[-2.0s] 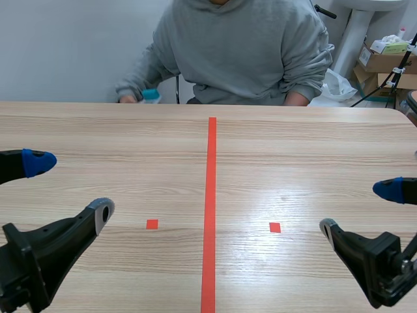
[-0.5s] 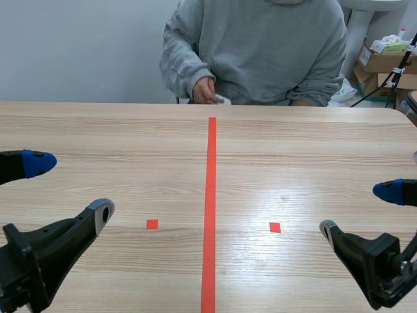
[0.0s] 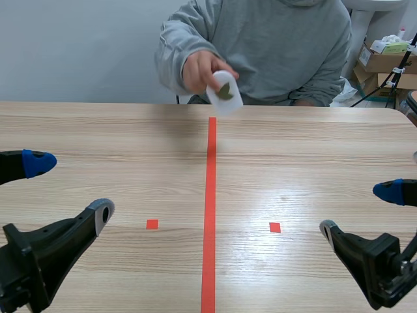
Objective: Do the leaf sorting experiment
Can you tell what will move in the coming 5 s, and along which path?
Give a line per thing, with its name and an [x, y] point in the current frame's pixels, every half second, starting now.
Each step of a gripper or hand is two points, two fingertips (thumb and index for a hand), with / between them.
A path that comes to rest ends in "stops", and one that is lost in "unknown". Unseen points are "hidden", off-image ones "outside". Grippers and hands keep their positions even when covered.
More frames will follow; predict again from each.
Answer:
small white arched leaf card on blue brick: [225, 93] [209, 181] [210, 180] [214, 182] [214, 182] [214, 182] [214, 182] [214, 182] [214, 182] [212, 183] [211, 185]
hand on the left: [218, 90]/[237, 77] [206, 181]/[231, 176] [203, 165]/[225, 161] [205, 143]/[225, 145] outside outside outside outside outside outside outside
robot's left gripper: [62, 167]/[113, 207] [62, 169]/[113, 208] [62, 169]/[113, 208] [62, 169]/[113, 208] [62, 169]/[113, 208] [62, 171]/[113, 210] [62, 171]/[113, 210] [62, 171]/[116, 205] [63, 178]/[117, 210] [43, 168]/[98, 199] [43, 168]/[98, 199]
robot's right gripper: [324, 218]/[374, 187] [324, 218]/[374, 188] [324, 218]/[374, 188] [324, 218]/[374, 188] [324, 218]/[374, 188] [324, 219]/[374, 188] [330, 217]/[377, 181] [281, 199]/[309, 166] [211, 191]/[235, 163] [188, 192]/[209, 169] [201, 178]/[209, 170]

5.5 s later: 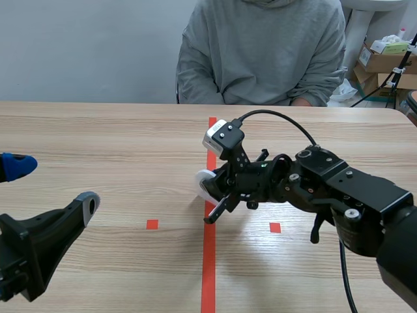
small white arched leaf card on blue brick: [209, 186] [248, 168] [292, 142] [326, 121] [317, 140] [311, 152] stops
large red and green compound leaf card on bricks: hidden hidden hidden hidden hidden hidden hidden hidden [248, 81] [243, 106] [238, 131]
hand on the left: outside outside outside outside outside outside outside outside [236, 95]/[242, 110] [225, 114]/[232, 137] [213, 133]/[222, 164]
robot's left gripper: [43, 168]/[98, 199] [43, 168]/[98, 199] [43, 171]/[98, 202] [43, 171]/[98, 202] [44, 174]/[99, 205] [44, 174]/[99, 205] [44, 174]/[99, 205] [44, 175]/[99, 206] [44, 175]/[99, 207] [45, 182]/[99, 214] [45, 182]/[99, 214]
robot's right gripper: [202, 181]/[205, 178] [212, 176]/[214, 174] [322, 105]/[325, 104] [314, 107]/[317, 106] [306, 137]/[309, 137] [287, 145]/[330, 145] [293, 141]/[342, 125] [309, 224]/[359, 186] [349, 235]/[400, 198] [348, 228]/[399, 192] [348, 223]/[399, 188]

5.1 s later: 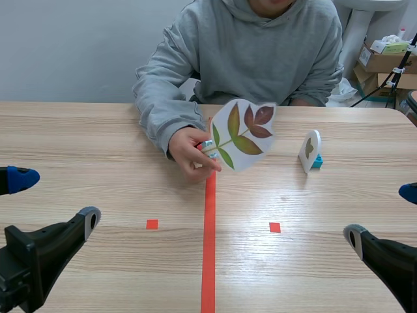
large red and green compound leaf card on bricks: [237, 136] [229, 137] [221, 138] [212, 140] stops
robot's left gripper: [45, 182]/[99, 214] [45, 182]/[99, 214] [45, 182]/[99, 214] [45, 182]/[99, 214] [45, 182]/[99, 214] [45, 182]/[99, 214] [48, 189]/[100, 228] [106, 157]/[137, 191] [177, 140]/[204, 172] [205, 145]/[234, 176] [216, 157]/[218, 159]

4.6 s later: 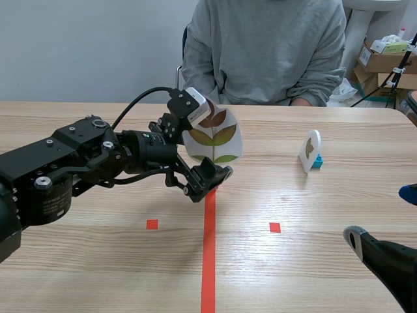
large red and green compound leaf card on bricks: [212, 140] [214, 141] [209, 133] [118, 116] [22, 133] [8, 137] stops
robot's left gripper: [206, 148]/[229, 173] [217, 158]/[217, 158] [212, 148]/[212, 148] [119, 131]/[119, 131] [32, 140]/[32, 140] [11, 142]/[11, 142] outside/[30, 143] outside/[31, 169] [26, 185]/[78, 220] [38, 219]/[87, 262] unknown
robot's right gripper: [348, 225]/[399, 190] [348, 225]/[399, 190] [348, 225]/[399, 190] [348, 225]/[399, 190] [348, 224]/[399, 189] [347, 215]/[398, 181] [347, 216]/[398, 181] [348, 226]/[398, 190] [348, 227]/[398, 191] [348, 230]/[398, 195] unknown

